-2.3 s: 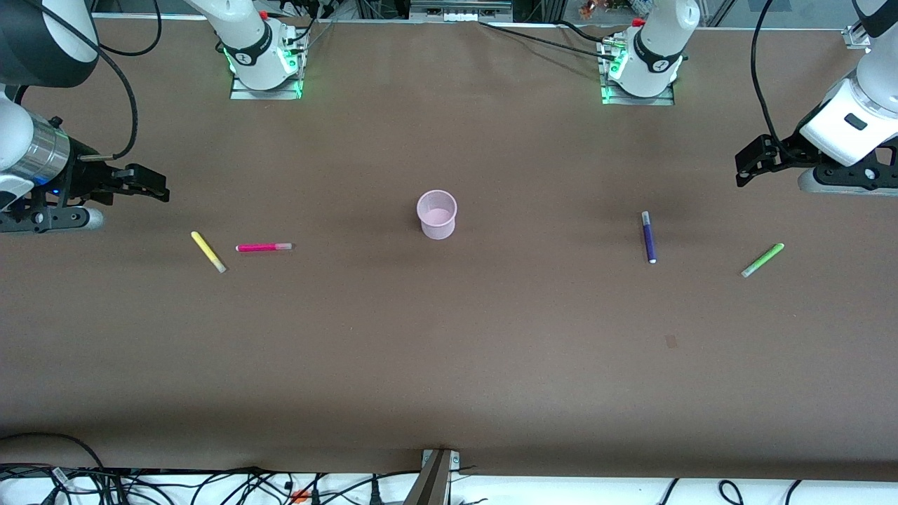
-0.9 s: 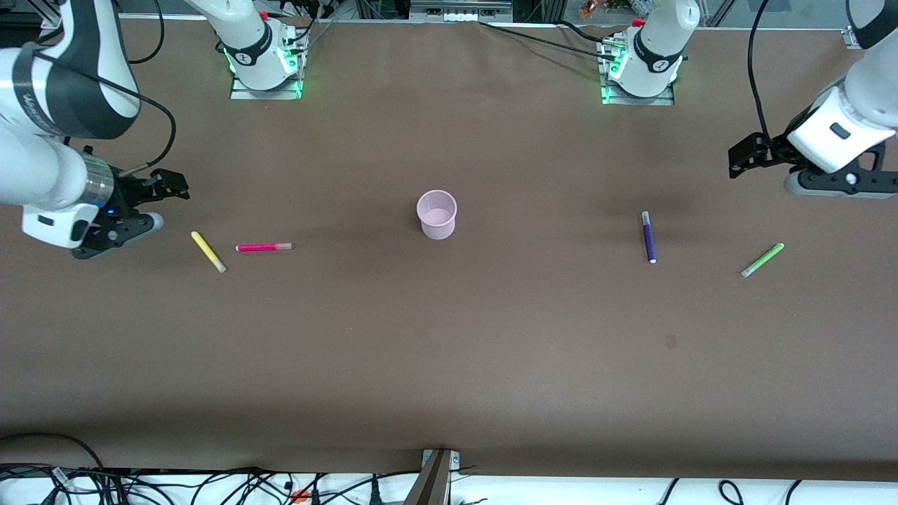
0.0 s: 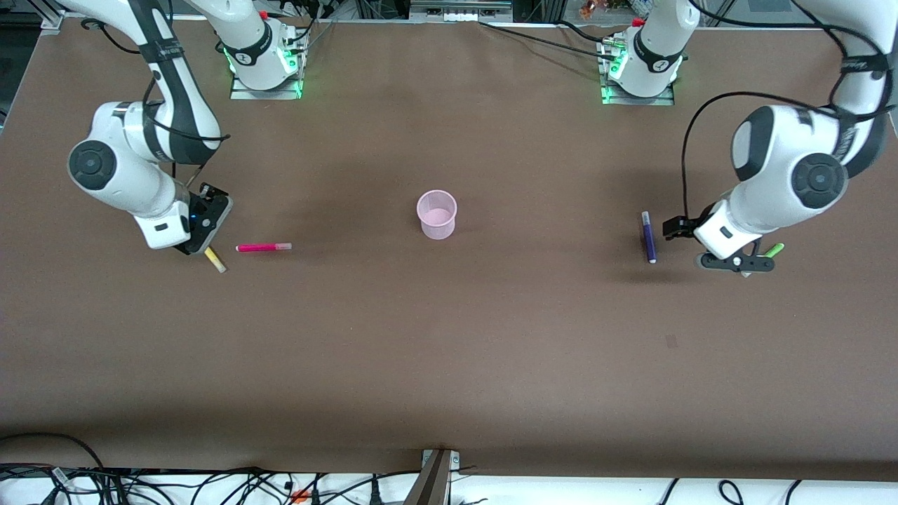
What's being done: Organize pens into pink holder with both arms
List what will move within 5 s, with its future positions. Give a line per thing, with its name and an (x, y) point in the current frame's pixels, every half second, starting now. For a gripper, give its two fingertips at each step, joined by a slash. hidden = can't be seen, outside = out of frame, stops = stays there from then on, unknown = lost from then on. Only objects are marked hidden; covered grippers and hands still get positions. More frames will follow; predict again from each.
pink pen: (264, 247) (264, 247) (264, 247) (264, 247) (264, 247) (264, 248) (263, 248) (251, 247) (238, 245) (230, 244) (229, 244)
purple pen: (648, 237) (648, 237) (648, 237) (649, 237) (648, 236) (643, 234) (593, 228) (533, 222) (473, 216) (432, 212) (434, 211)
robot's left gripper: (668, 235)/(710, 237) (639, 250)/(674, 253) (636, 251)/(663, 253) (645, 252)/(652, 253) (648, 252)/(655, 253) (633, 250)/(640, 253) (582, 241)/(587, 246) (511, 224)/(513, 231) (437, 208)/(436, 216) (421, 203)/(421, 211) (421, 197)/(420, 218)
robot's right gripper: (203, 245)/(224, 213) (219, 258)/(234, 226) (233, 266)/(246, 238) (237, 266)/(248, 242) (239, 264)/(247, 246) (240, 263)/(247, 247) (242, 260)/(246, 249) (241, 259)/(243, 254) (224, 248)/(227, 242) (201, 244)/(204, 237) (202, 242)/(204, 236)

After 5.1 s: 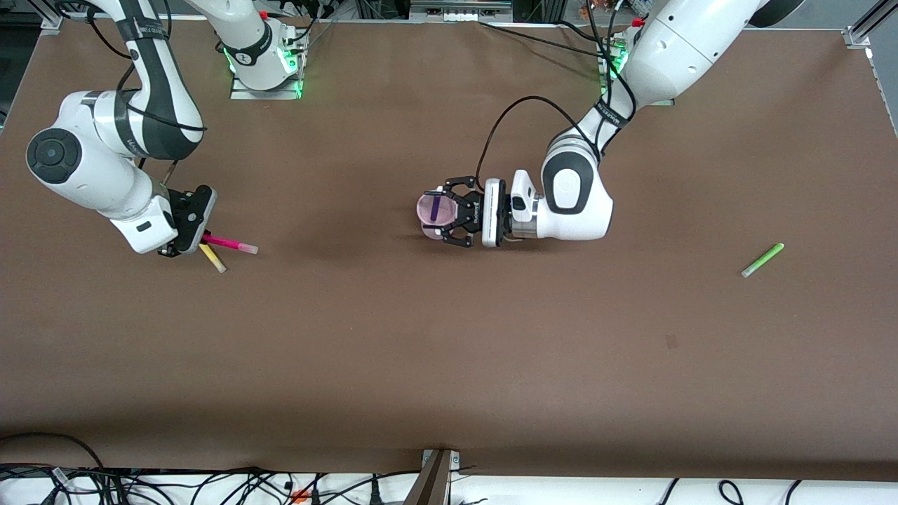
pink pen: (229, 244) (233, 227) (310, 192) (367, 166) (403, 157) (410, 170) (417, 184) (418, 190) (420, 196) (428, 213) (428, 213)
robot's left gripper: (426, 196)/(425, 226) (447, 194)/(447, 236) (507, 197)/(510, 236) (588, 203)/(603, 234) (657, 217)/(692, 244) (700, 214)/(750, 237) (732, 225)/(790, 238) (735, 230)/(792, 233) (743, 225)/(798, 225) (743, 193)/(800, 191) (747, 186)/(804, 186)
robot's right gripper: (201, 242)/(204, 235) (201, 222)/(204, 215) (273, 173)/(278, 167) (344, 139)/(349, 134) (388, 145)/(392, 141) (396, 160)/(399, 156) (397, 166)/(399, 162) (399, 175)/(401, 172) (400, 178)/(402, 174) (398, 182)/(407, 169) (367, 189)/(380, 172)

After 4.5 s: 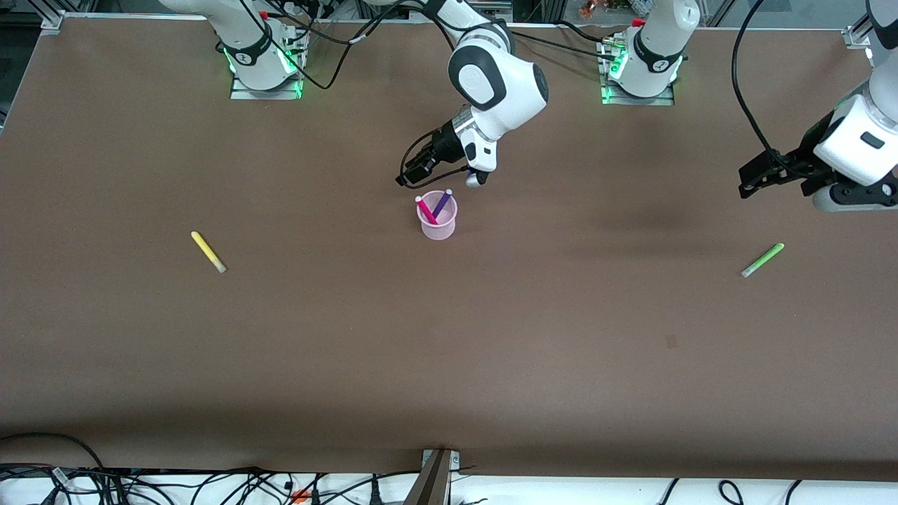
robot's right gripper: (398, 182)/(407, 169) (367, 189)/(379, 172) (153, 194)/(194, 155) (44, 212)/(95, 181) (71, 229)/(122, 214) (92, 232)/(143, 229) (99, 235)/(152, 234) (93, 233)/(147, 233) (78, 229)/(131, 228) (97, 217)/(149, 219) (107, 220)/(159, 221)

